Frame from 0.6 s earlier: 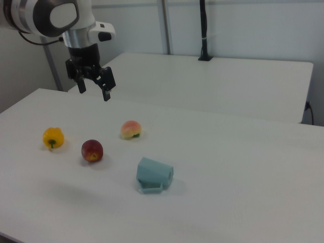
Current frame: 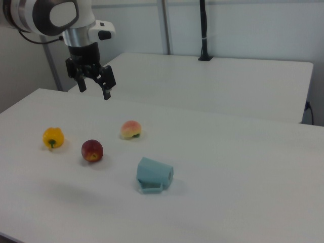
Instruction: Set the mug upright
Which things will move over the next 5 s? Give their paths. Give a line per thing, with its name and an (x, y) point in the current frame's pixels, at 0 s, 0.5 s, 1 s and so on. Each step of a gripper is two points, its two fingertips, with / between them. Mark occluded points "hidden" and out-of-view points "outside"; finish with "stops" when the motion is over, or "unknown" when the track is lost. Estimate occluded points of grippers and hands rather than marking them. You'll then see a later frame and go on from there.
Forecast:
light blue mug: (154, 175) (154, 175) (154, 175) (154, 175) (154, 175) (154, 175) (154, 175) (156, 175) (158, 176) (160, 174) (161, 171)
gripper: (107, 98)/(85, 91) (109, 98)/(87, 91) (118, 94)/(95, 92) (129, 102)/(107, 105) (136, 126)/(117, 131) (146, 152)/(129, 158) (158, 164)/(142, 172) (161, 167)/(157, 169) (160, 169)/(160, 169) (161, 166)/(161, 166) (167, 165)/(166, 165)

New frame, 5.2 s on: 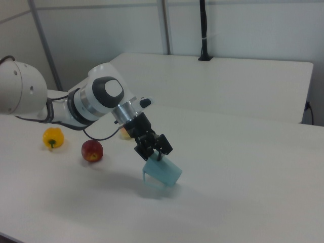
light blue mug: (161, 171) (139, 157) (122, 149) (115, 150) (107, 151) (111, 161) (112, 164) stops
gripper: (165, 165)/(165, 165) (148, 153)/(148, 153) (125, 144)/(125, 144) (110, 133)/(110, 133) (115, 148)/(115, 148) (122, 164)/(122, 164) (129, 165)/(116, 161) (134, 148)/(109, 142) (114, 104)/(87, 97) (80, 85)/(54, 79) (100, 85)/(76, 79)

